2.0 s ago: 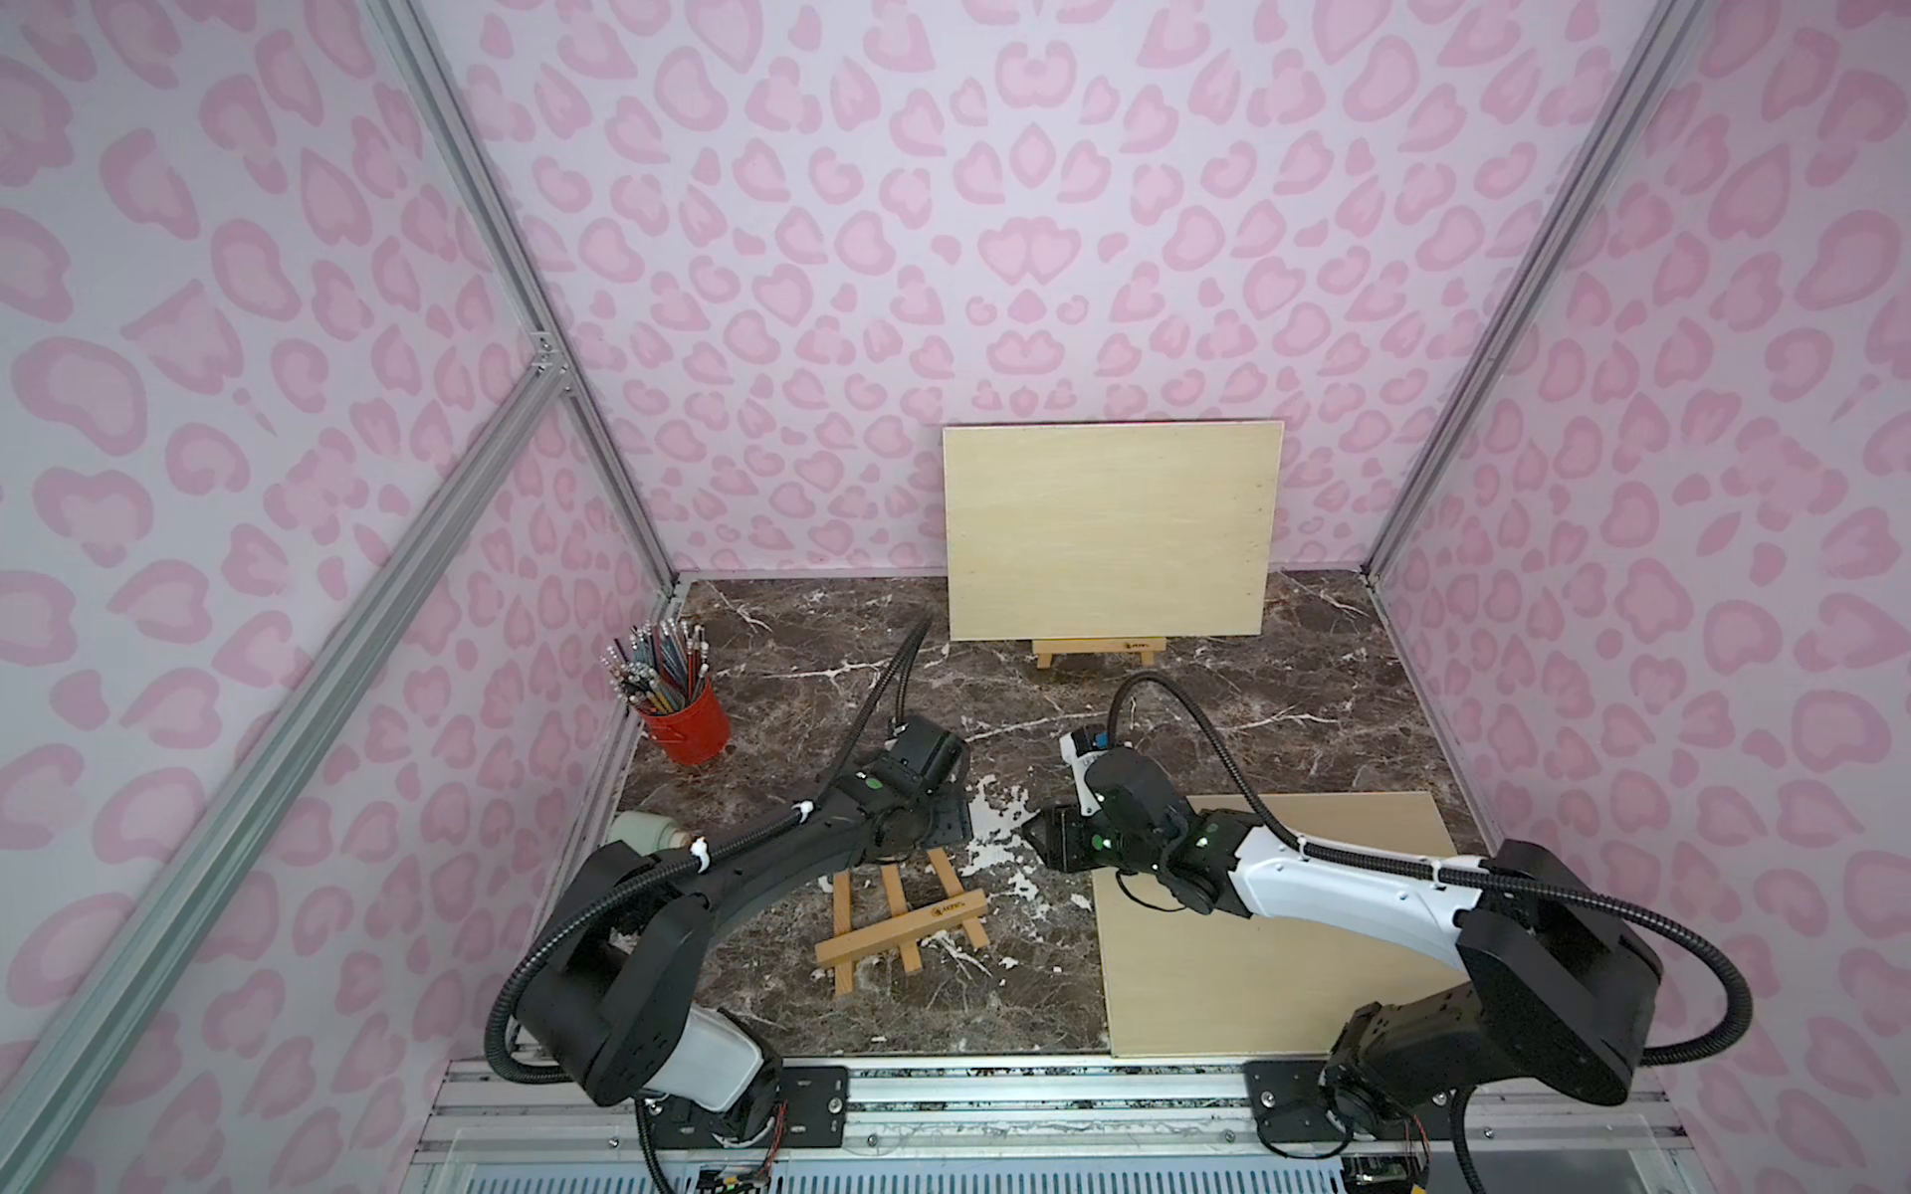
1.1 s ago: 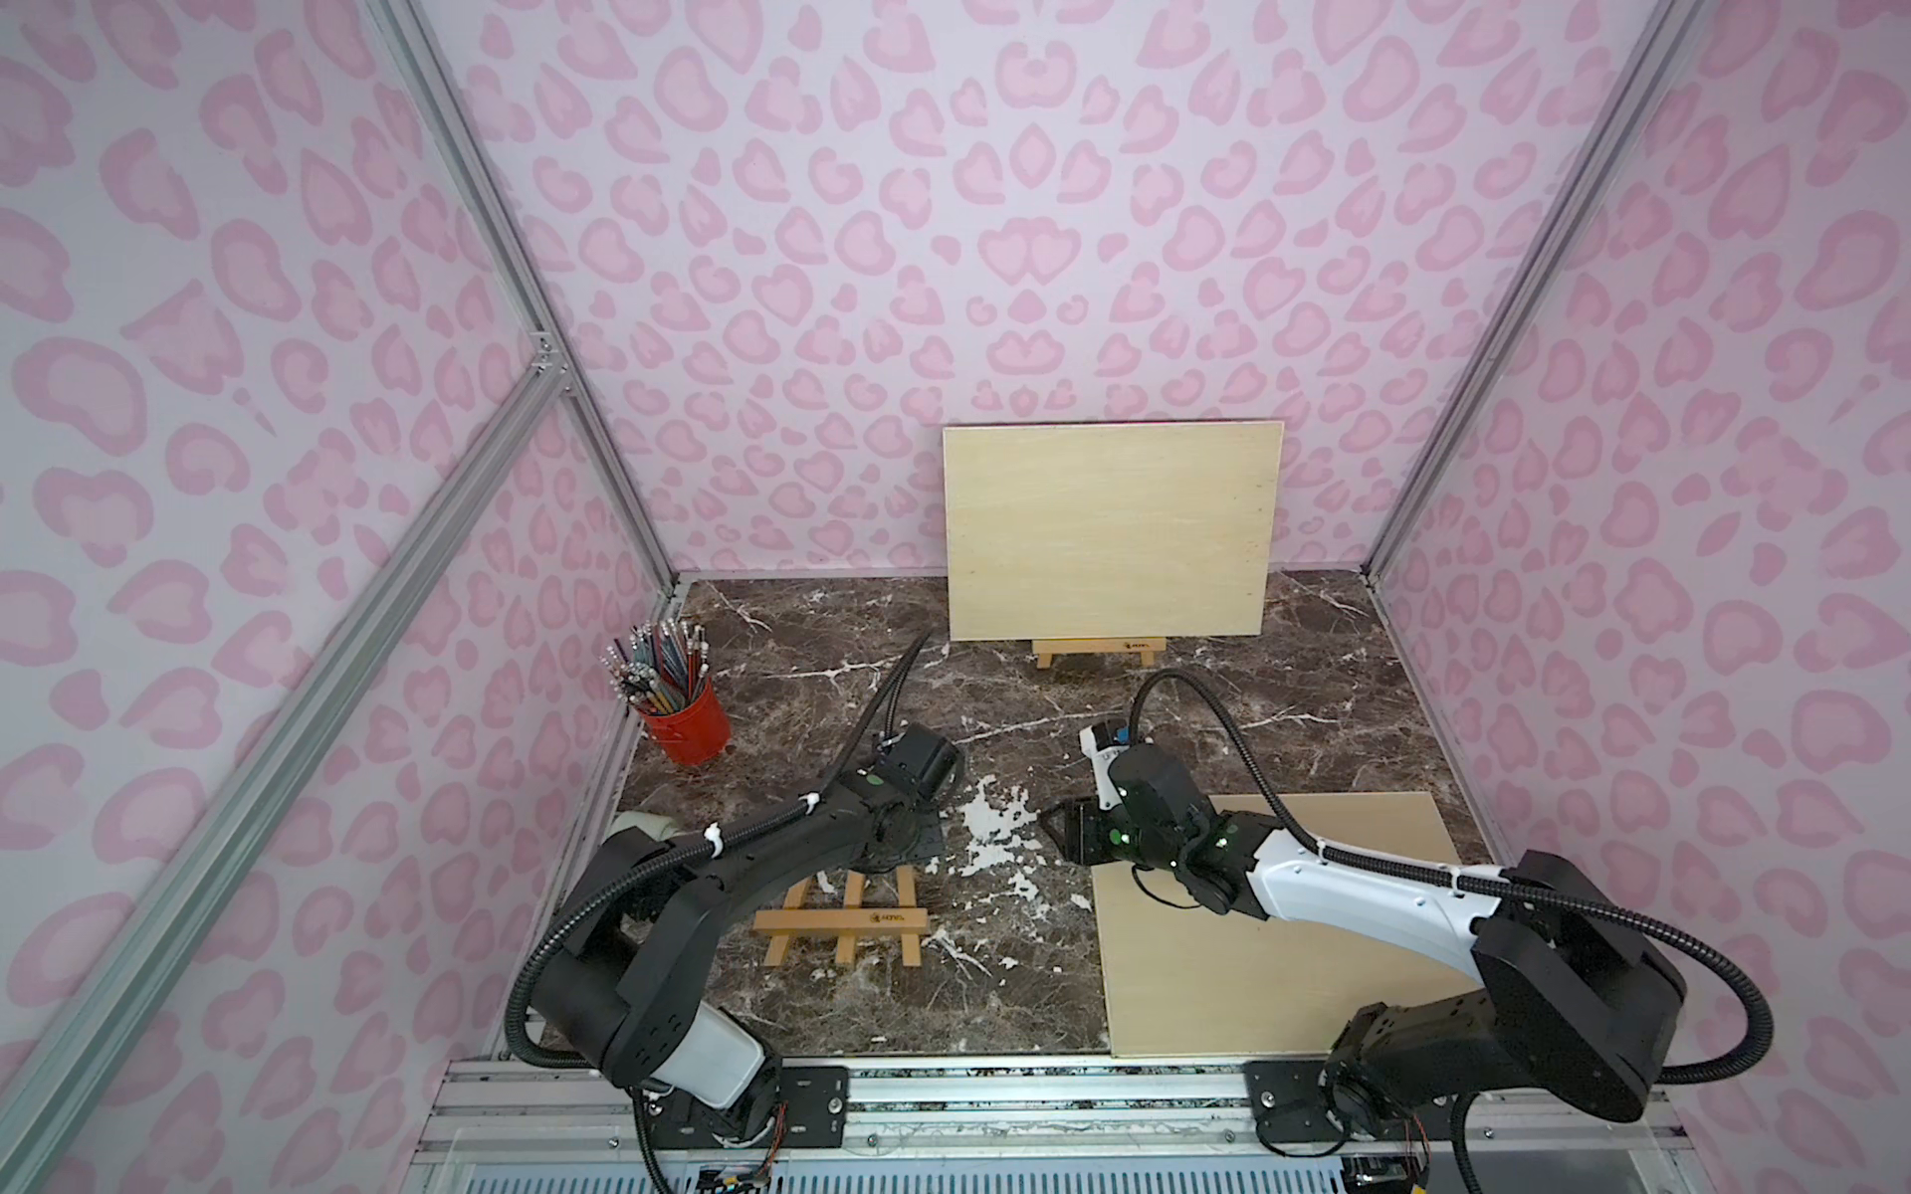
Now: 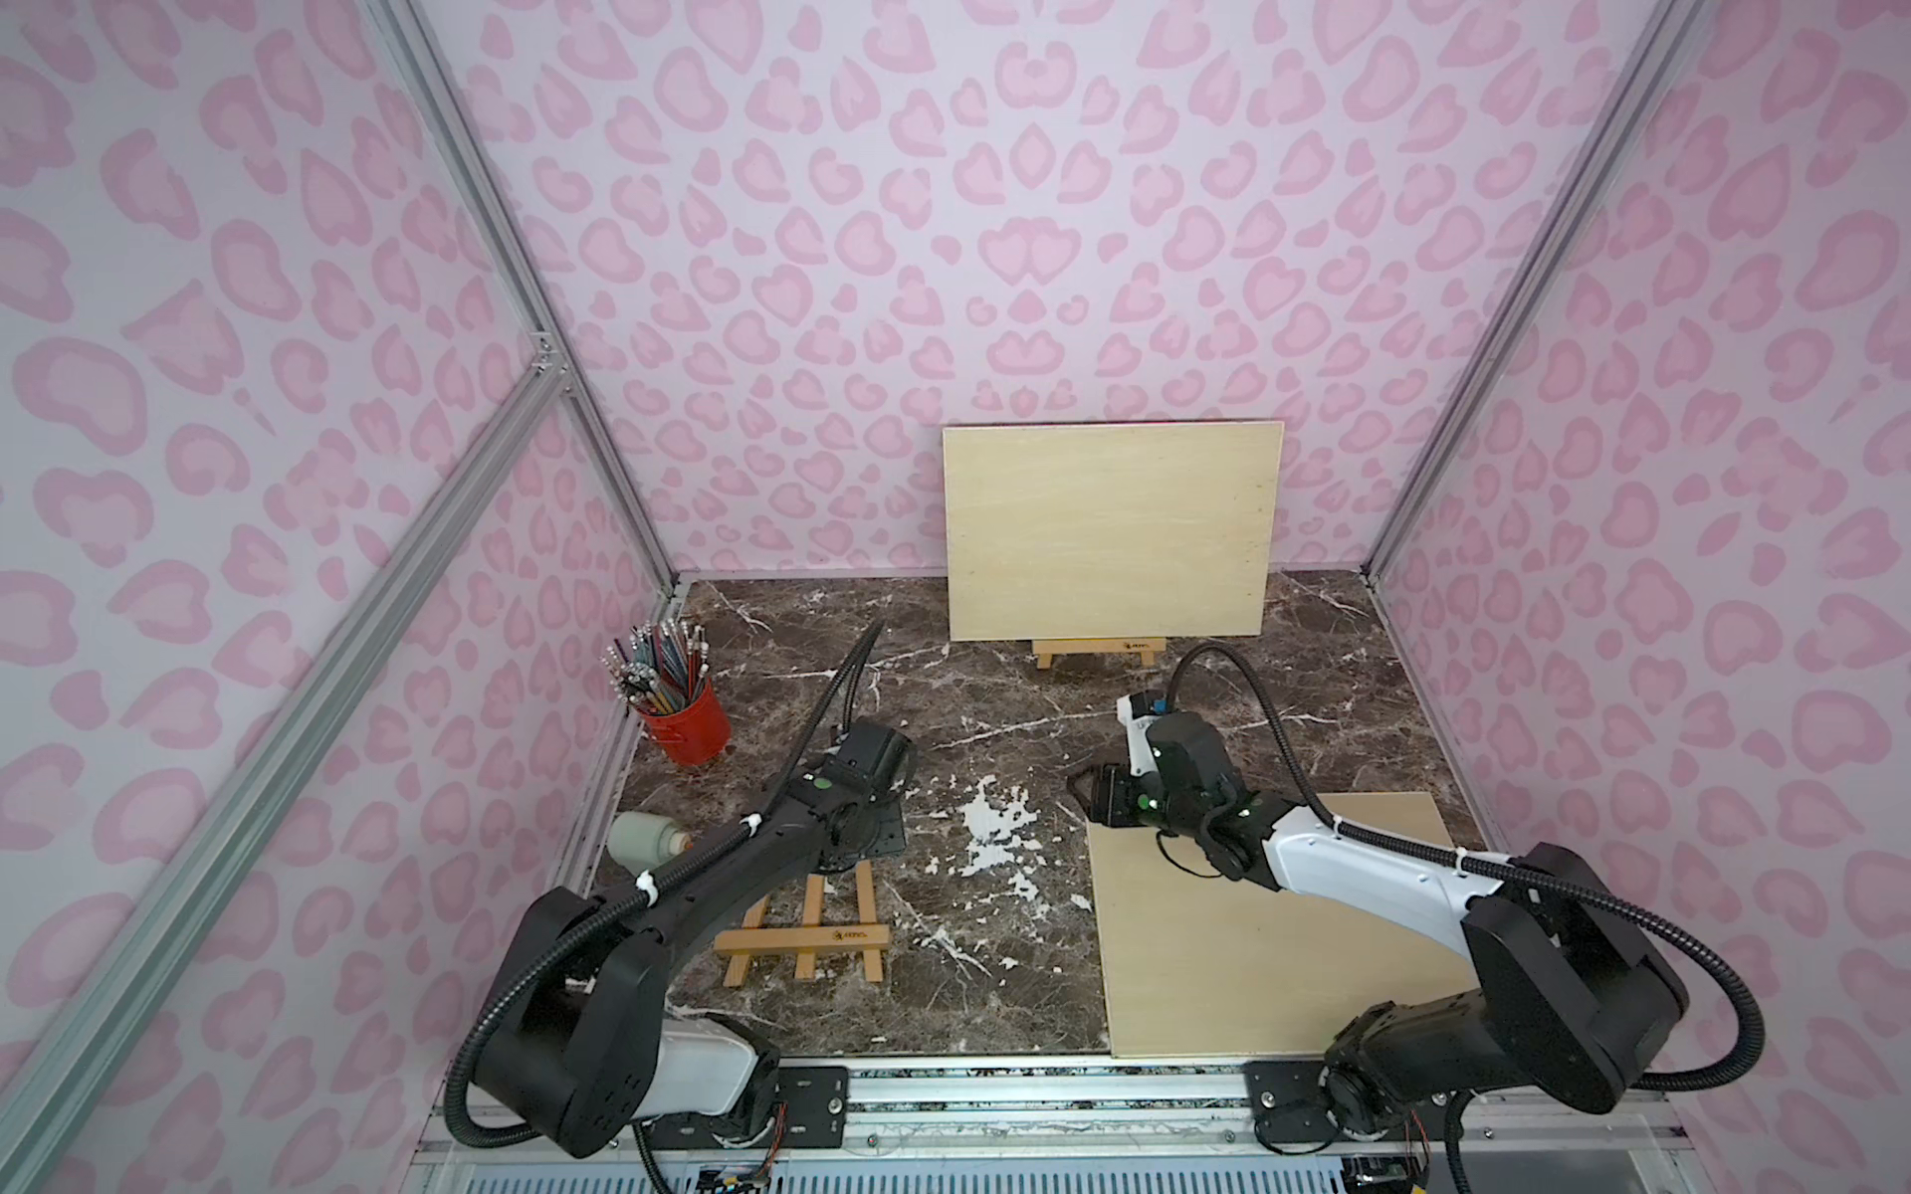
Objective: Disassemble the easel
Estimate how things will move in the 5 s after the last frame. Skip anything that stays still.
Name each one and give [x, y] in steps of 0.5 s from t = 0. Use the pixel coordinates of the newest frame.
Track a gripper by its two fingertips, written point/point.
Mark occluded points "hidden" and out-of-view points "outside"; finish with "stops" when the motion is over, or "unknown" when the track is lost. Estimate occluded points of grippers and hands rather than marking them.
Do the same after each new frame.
light plywood board: [1111, 531] [1111, 531] [1111, 531] [1111, 531] [1111, 531] [1102, 529] [1089, 542] [1079, 561] [1057, 593] [1018, 628] [988, 656]
small wooden easel: [1096, 579] [1096, 579] [1096, 579] [1096, 579] [1096, 579] [1093, 576] [1084, 586] [1076, 600] [1058, 626] [1028, 658] [1007, 684]
robot's left gripper: [848, 835]/[888, 828] [858, 802]/[917, 794] [872, 792]/[935, 787] [876, 793]/[938, 789] [876, 792]/[939, 788] [875, 791]/[938, 787] [874, 789]/[937, 785] [870, 787]/[934, 783] [859, 783]/[924, 778] [805, 795]/[875, 785] [772, 801]/[850, 791]
robot's right gripper: [1069, 782]/[1103, 783] [1111, 683]/[1146, 700] [1115, 648]/[1139, 671] [1116, 635]/[1129, 662] [1116, 632]/[1123, 653] [1117, 632]/[1119, 644] [1121, 640]/[1121, 647] [1116, 657]/[1116, 665] [1095, 691]/[1095, 698] [1072, 728]/[1073, 736] [1056, 756]/[1057, 763]

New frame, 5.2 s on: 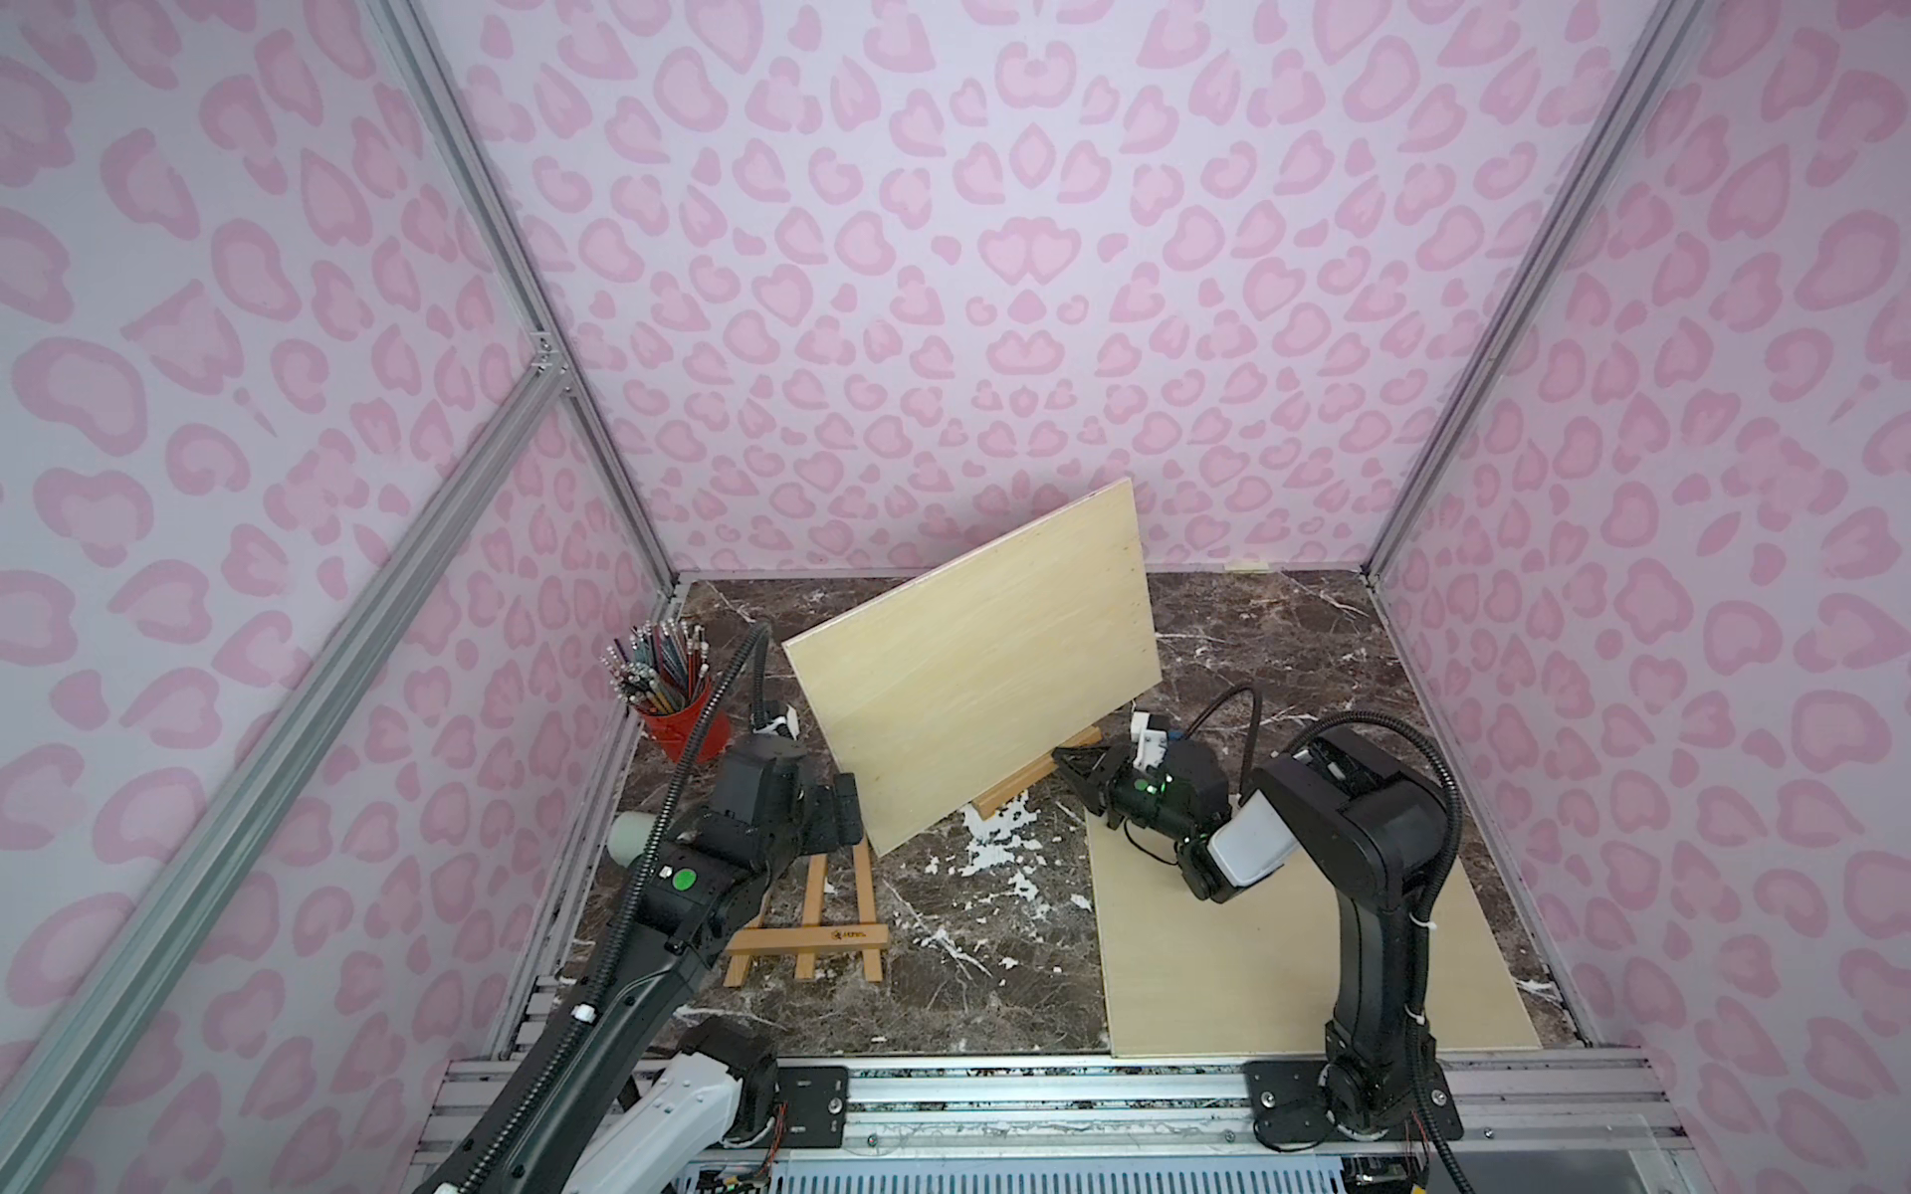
robot's left gripper: [773, 794]/[851, 785] [783, 769]/[858, 764] [783, 712]/[846, 711] [815, 701]/[859, 707] [829, 707]/[867, 715] [839, 728]/[871, 736] [847, 727]/[873, 734] [858, 728]/[871, 732] [876, 729]/[880, 732] stops
robot's right gripper: [1055, 754]/[1057, 763] [1064, 750]/[1072, 771] [1082, 750]/[1101, 759] [1098, 742]/[1117, 742] [1096, 740]/[1112, 739] [1095, 739]/[1110, 737] [1095, 737]/[1110, 735] [1095, 738]/[1110, 737] [1104, 729]/[1117, 731] [1107, 702]/[1118, 712] [1101, 666]/[1106, 682]

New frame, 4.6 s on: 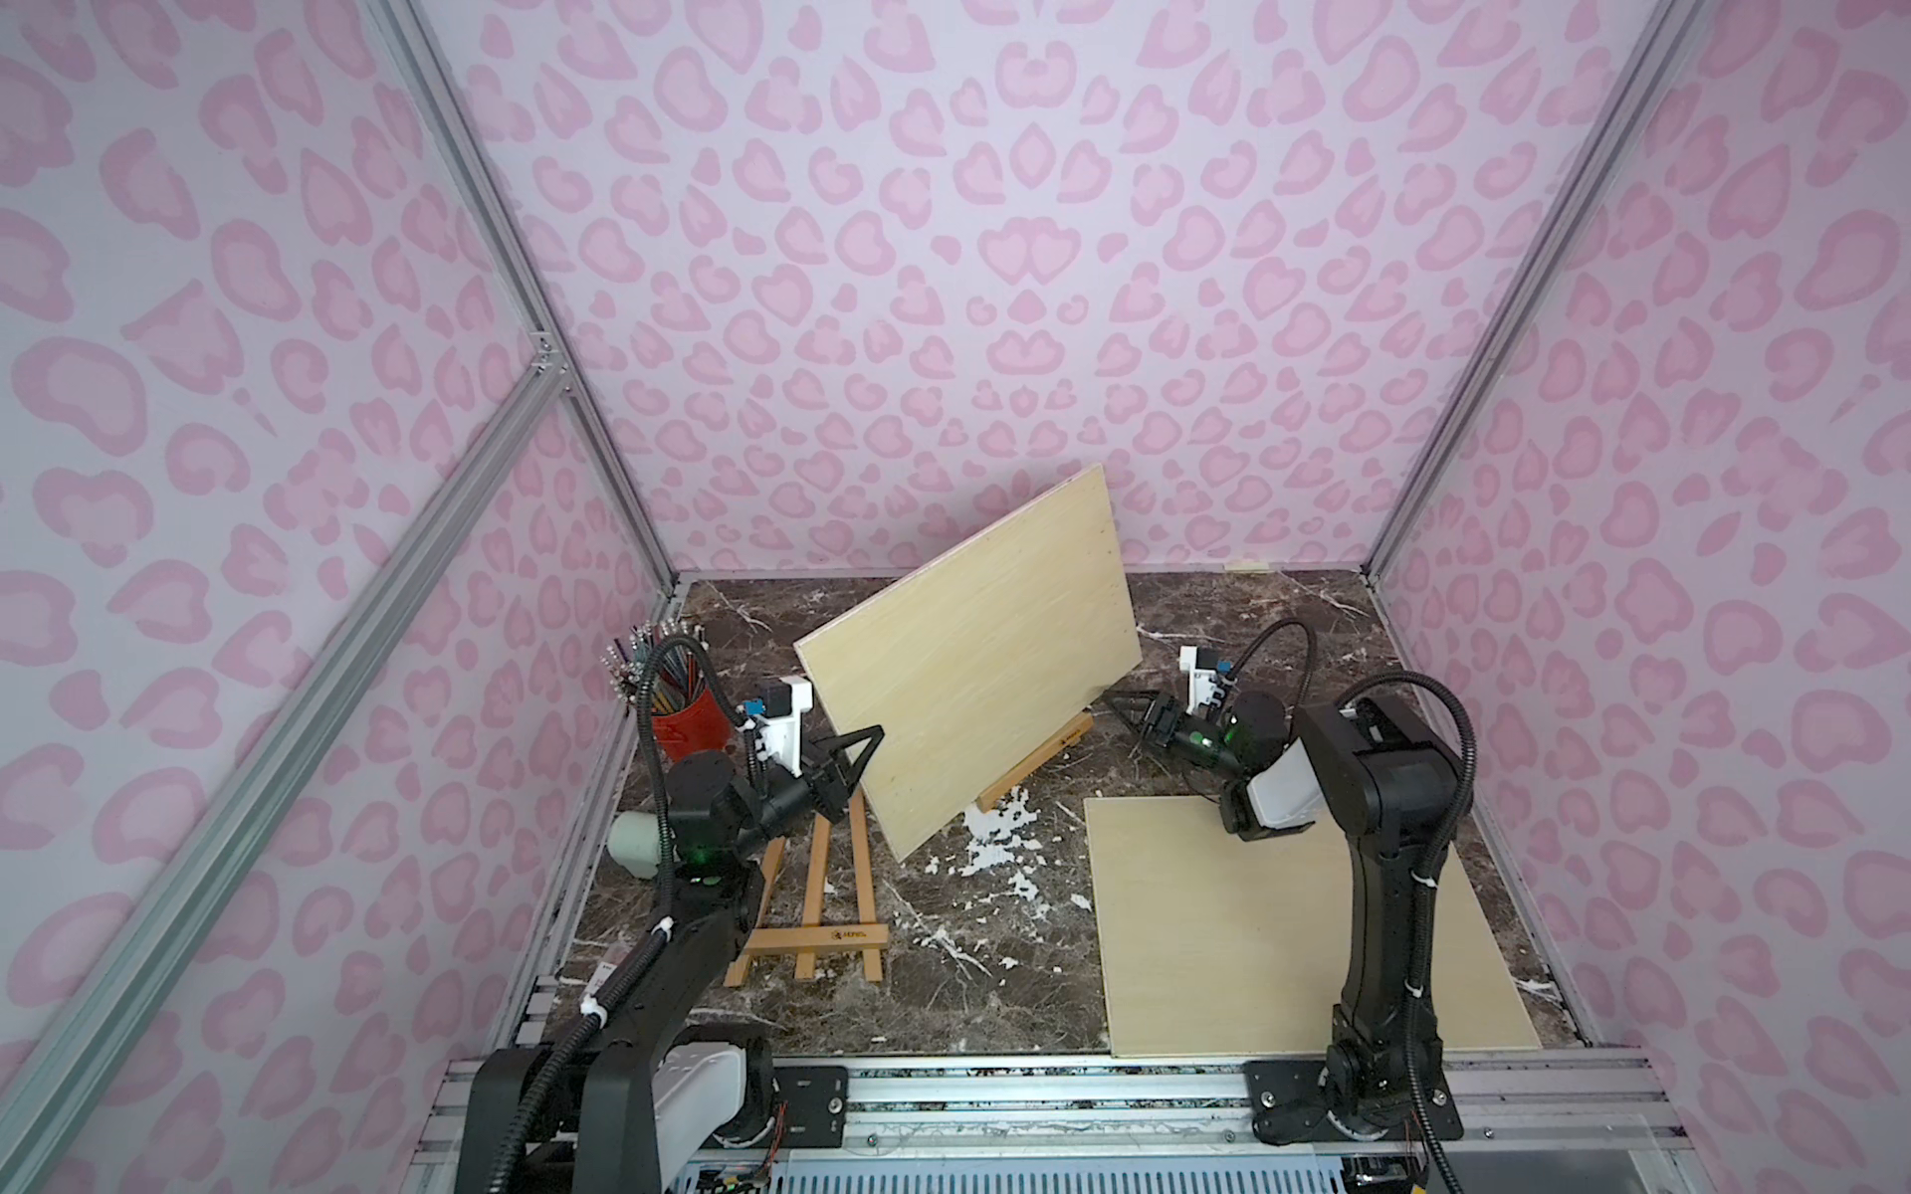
light plywood board: [976, 657] [976, 657] [974, 650] [984, 642] [1029, 660] [1049, 705] [1046, 741] [1042, 776] stops
robot's left gripper: [875, 728]/[880, 730] [876, 726]/[880, 729] [878, 718]/[882, 721] [877, 704]/[881, 706] [910, 727]/[914, 730] [944, 799]/[948, 802] [944, 821]/[948, 824] stops
robot's right gripper: [1105, 693]/[1114, 706] [1100, 662]/[1104, 678] [1104, 650]/[1103, 670] [1110, 630]/[1109, 648] [1158, 669]/[1159, 689] [1189, 766]/[1193, 788] [1199, 785]/[1211, 808] [1206, 760]/[1236, 783] [1196, 691]/[1234, 702] [1157, 681]/[1180, 674] [1157, 695]/[1182, 682]

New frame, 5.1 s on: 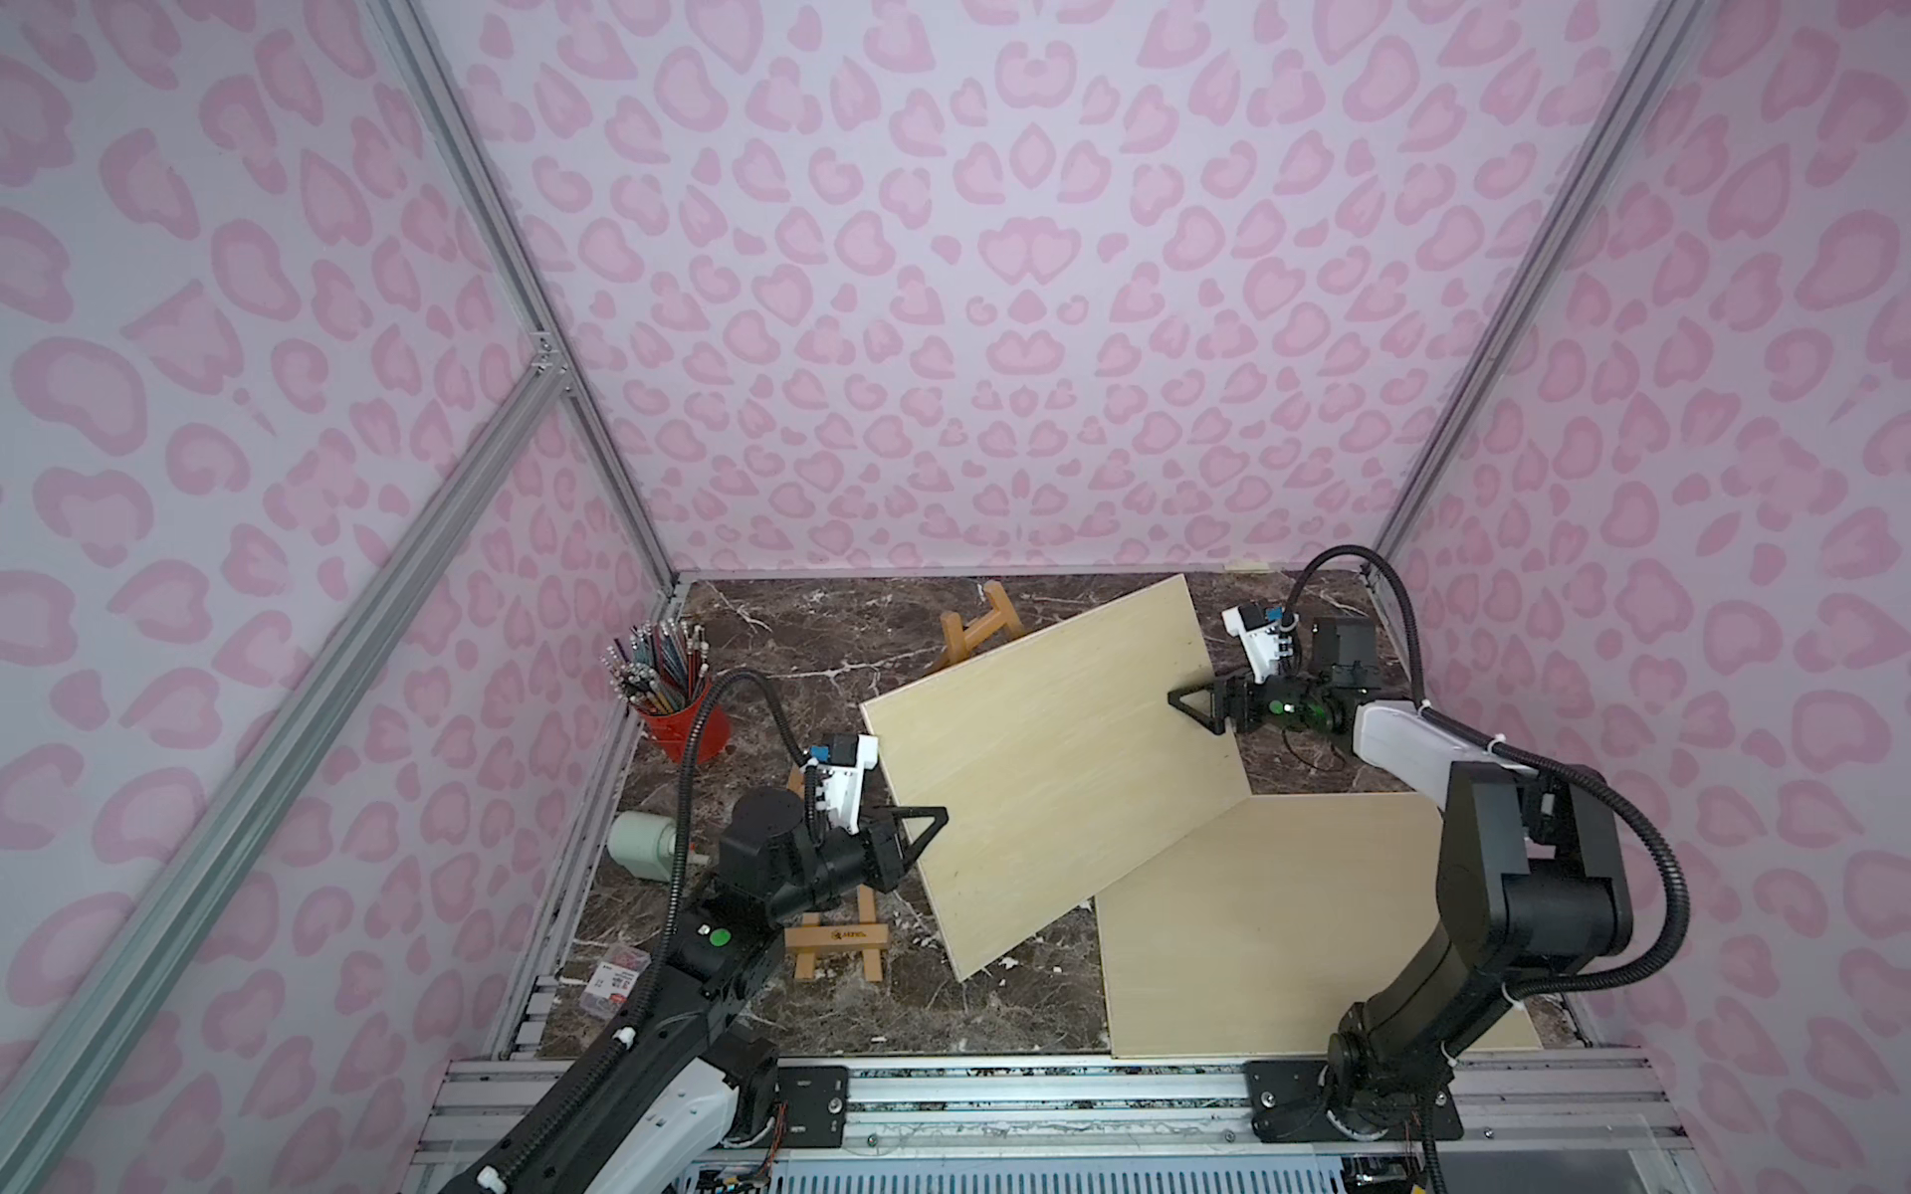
light plywood board: [1060, 776] [1087, 830] [1105, 842] [1116, 834] [1125, 825] [1132, 818] [1140, 823] [1164, 849] [1188, 875] [1233, 878] [1269, 901]
robot's left gripper: [946, 817]/[950, 818] [956, 841]/[960, 841] [961, 850]/[967, 850] [970, 838]/[976, 839] [981, 829]/[988, 828] [986, 825]/[993, 824] [987, 826]/[994, 825] [998, 841]/[1005, 839] [1023, 862]/[1031, 860] [1055, 864]/[1066, 862] [1085, 887]/[1097, 885]
robot's right gripper: [1162, 698]/[1190, 685] [1194, 753]/[1238, 750] [1217, 765]/[1267, 772] [1182, 701]/[1228, 707] [1190, 634]/[1248, 640] [1238, 636]/[1292, 651] [1230, 655]/[1266, 669] [1243, 694]/[1283, 707] [1279, 723]/[1332, 740] [1316, 706]/[1378, 728] [1265, 694]/[1324, 710]

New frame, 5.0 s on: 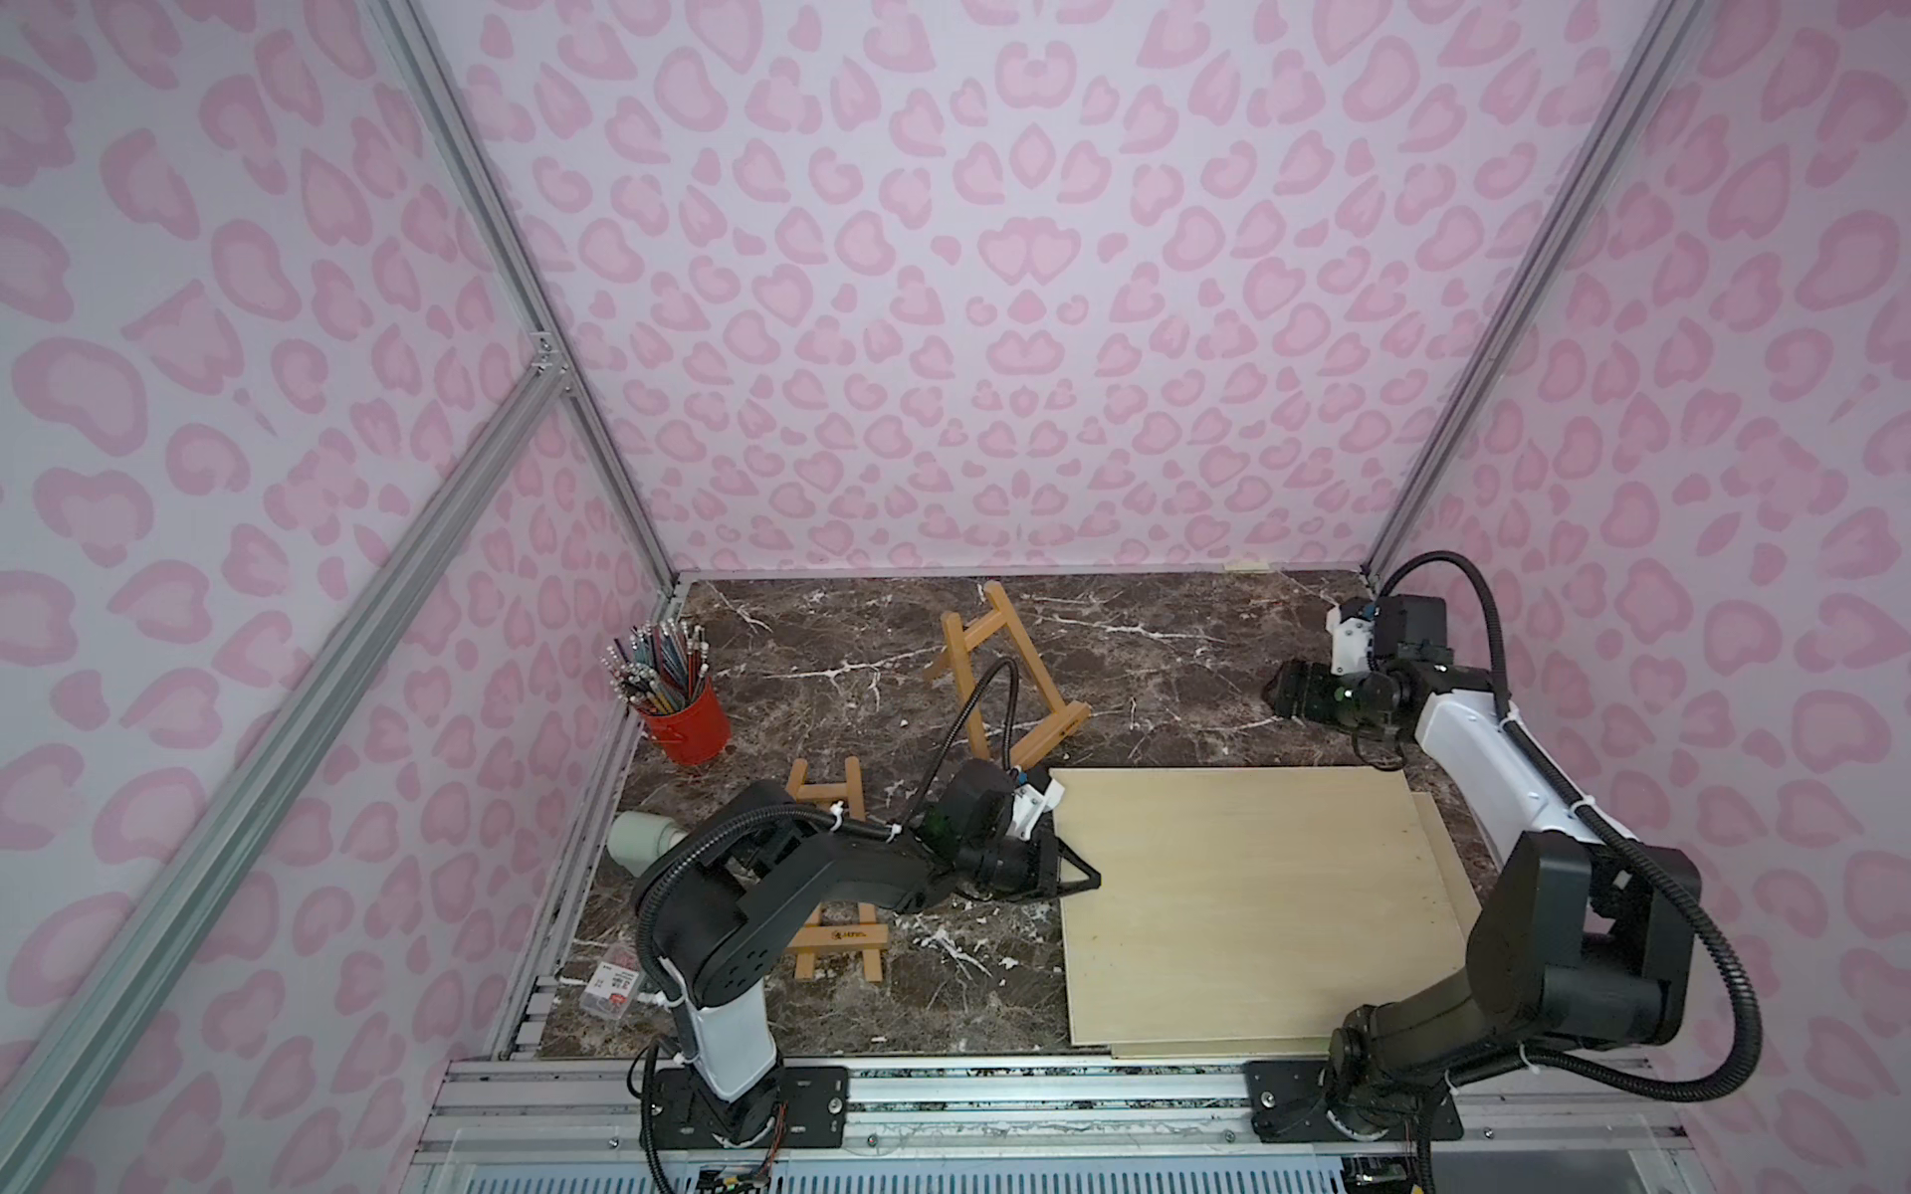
robot's left gripper: [1085, 887]/[1097, 885] [1107, 895]/[1119, 893] [1111, 896]/[1123, 893] [1105, 894]/[1121, 891] [1101, 881]/[1124, 879] [1107, 883]/[1137, 882] [1108, 887]/[1152, 889] [1089, 905]/[1142, 912] [1040, 891]/[1099, 902] [944, 845]/[1012, 856] [879, 832]/[949, 835]
robot's right gripper: [1265, 694]/[1324, 710] [1220, 709]/[1276, 721] [1216, 714]/[1271, 726] [1215, 716]/[1270, 727] [1213, 722]/[1268, 734] [1210, 721]/[1264, 733] [1206, 721]/[1260, 733] [1192, 732]/[1245, 743] [1140, 730]/[1190, 730] [1039, 712]/[1078, 686] [1016, 690]/[1038, 670]

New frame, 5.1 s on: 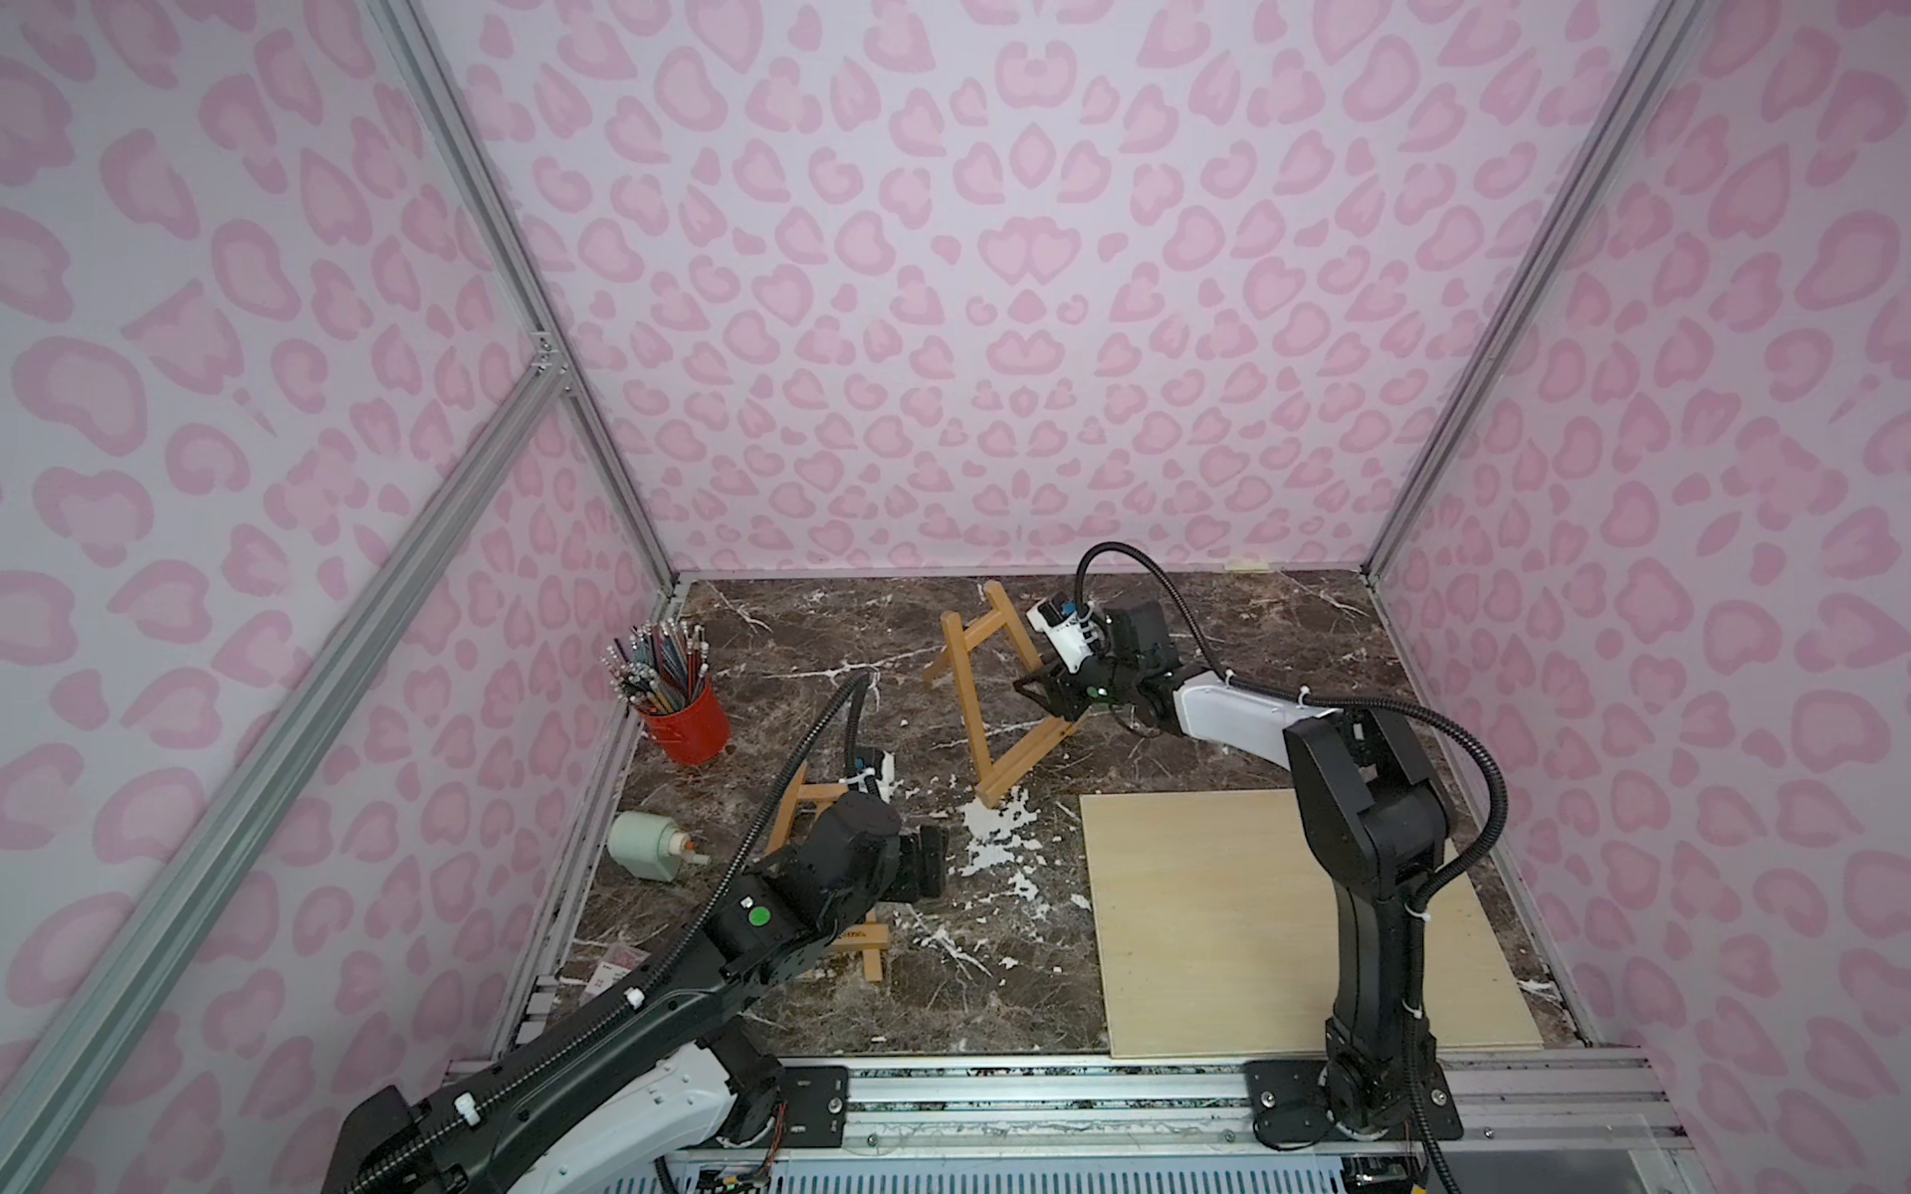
small wooden easel: [1003, 690] [1006, 701] [1024, 731] [1032, 749] [1024, 795] [1019, 847] [1006, 851] [982, 876] stops
robot's left gripper: [876, 830]/[945, 833] [852, 815]/[921, 812] [848, 765]/[902, 753] [940, 760]/[960, 758] [983, 809]/[1001, 808] [978, 858]/[993, 856] [907, 836]/[942, 831] [865, 839]/[916, 832] [860, 837]/[914, 830] [850, 832]/[909, 826] [778, 809]/[857, 802]
robot's right gripper: [1016, 685]/[1032, 670] [1023, 684]/[1030, 677] [1038, 710]/[1045, 701] [1043, 735]/[1050, 726] [1029, 785]/[1037, 778] [1032, 836]/[1042, 830] [1031, 835]/[1042, 831] [1009, 867]/[1021, 863] [1008, 862]/[1023, 857] [1003, 847]/[1047, 834] [1102, 774]/[1172, 761]

